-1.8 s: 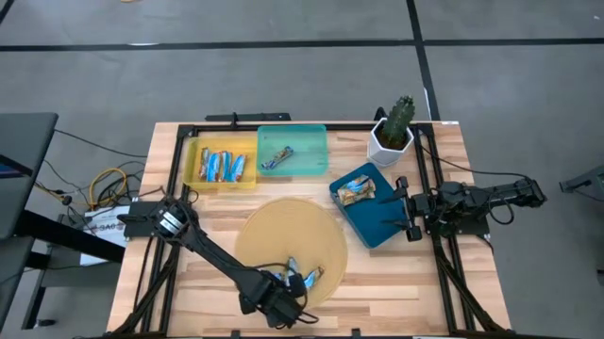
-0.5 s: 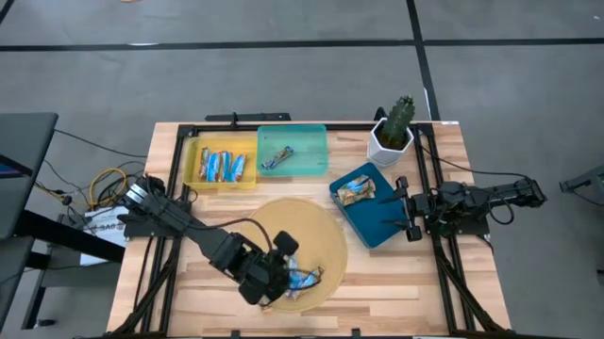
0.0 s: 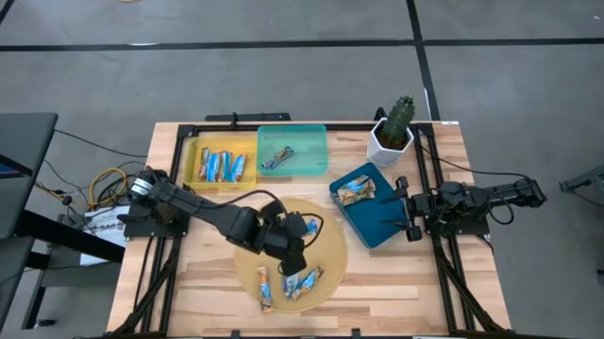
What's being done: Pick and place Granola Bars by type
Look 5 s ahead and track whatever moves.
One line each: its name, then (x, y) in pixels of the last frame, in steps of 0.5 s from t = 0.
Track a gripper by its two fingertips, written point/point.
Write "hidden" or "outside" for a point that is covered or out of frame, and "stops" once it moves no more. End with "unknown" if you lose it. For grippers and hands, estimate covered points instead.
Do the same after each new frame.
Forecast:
blue granola bar: (307, 228) hidden hidden hidden hidden hidden hidden (291, 158) hidden hidden (293, 157)
robot's left gripper: (299, 235)/(299, 236) (301, 215)/(302, 216) (298, 167)/(299, 168) (288, 133)/(289, 133) (291, 131)/(292, 132) (289, 145)/(291, 145) (283, 149)/(286, 150) (280, 146)/(285, 149) (299, 148)/(304, 153) (329, 183)/(329, 190) (333, 218)/(331, 225)

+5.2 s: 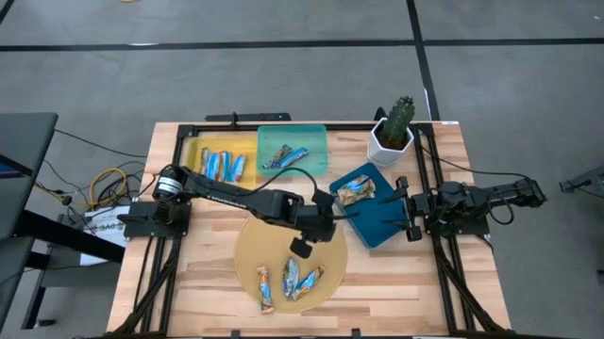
robot's left gripper: (329, 223)/(326, 230) (318, 229)/(314, 234) (303, 242)/(298, 247) (292, 267)/(285, 271) (280, 269)/(274, 270) (283, 276)/(278, 275) (286, 284)/(277, 282) (295, 285)/(284, 283) (294, 283)/(284, 282) (295, 287)/(287, 286) (291, 286)/(290, 286)

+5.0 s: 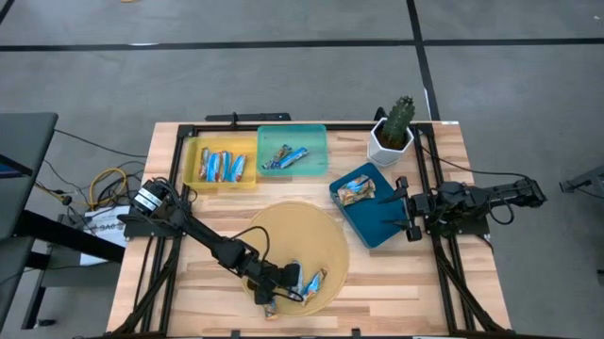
blue and silver granola bar: (296, 280) (298, 272) (303, 263) (302, 258) stops
robot's left gripper: (291, 286)/(290, 286) (294, 279)/(294, 279) (301, 267)/(301, 267) (299, 253)/(299, 253) (299, 255)/(298, 258) (297, 255)/(295, 261) (293, 245)/(290, 251) (295, 249)/(290, 254) (300, 240)/(292, 249) (300, 243)/(292, 252) (297, 248)/(296, 248)

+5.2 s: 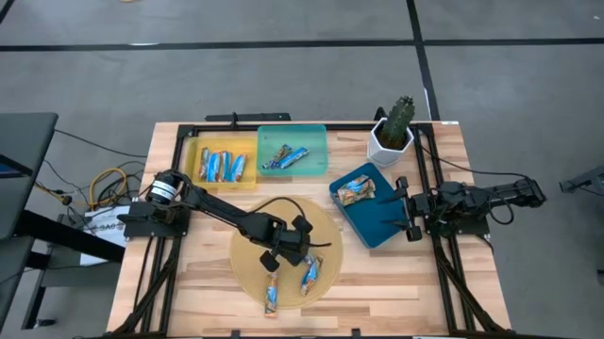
blue and silver granola bar: (301, 253) (301, 249) (302, 228) (301, 208) (299, 179) hidden hidden hidden (292, 165) stops
robot's left gripper: (296, 248)/(296, 248) (296, 241)/(296, 241) (294, 223)/(294, 223) (294, 204)/(294, 204) (291, 178)/(291, 178) (292, 163)/(292, 163) (288, 151)/(288, 151) (282, 151)/(282, 151) (283, 156)/(283, 156) (284, 155)/(287, 158) (295, 153)/(299, 159)

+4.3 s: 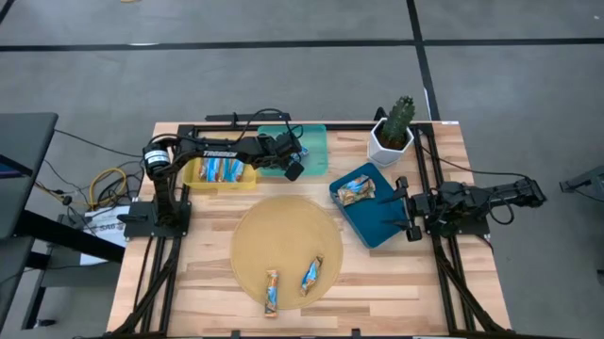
robot's left gripper: (285, 156)/(286, 157) (289, 152)/(294, 157) (305, 170)/(307, 177) (308, 227)/(306, 235) (293, 267)/(291, 275) (274, 288)/(277, 295) (271, 278)/(274, 285) (258, 256)/(263, 262) (249, 244)/(250, 250) (241, 237)/(238, 243) (241, 231)/(238, 238)

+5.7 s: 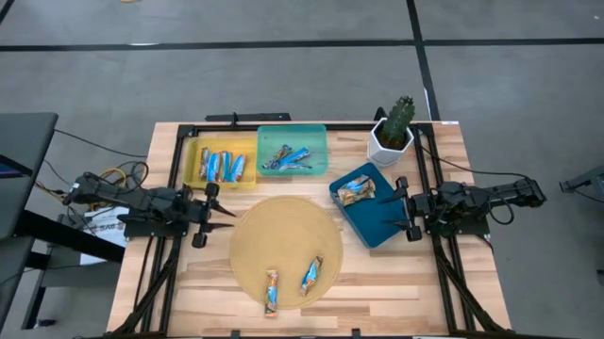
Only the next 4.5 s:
robot's left gripper: (237, 217)/(235, 225) (235, 204)/(234, 212) stops
robot's right gripper: (380, 222)/(376, 205) (380, 222)/(376, 205) (380, 222)/(376, 205) (380, 222)/(376, 205) (380, 221)/(376, 205) (374, 217)/(371, 205) (351, 235)/(346, 219) (337, 238)/(330, 224) (326, 261)/(316, 248) (323, 277)/(312, 268)

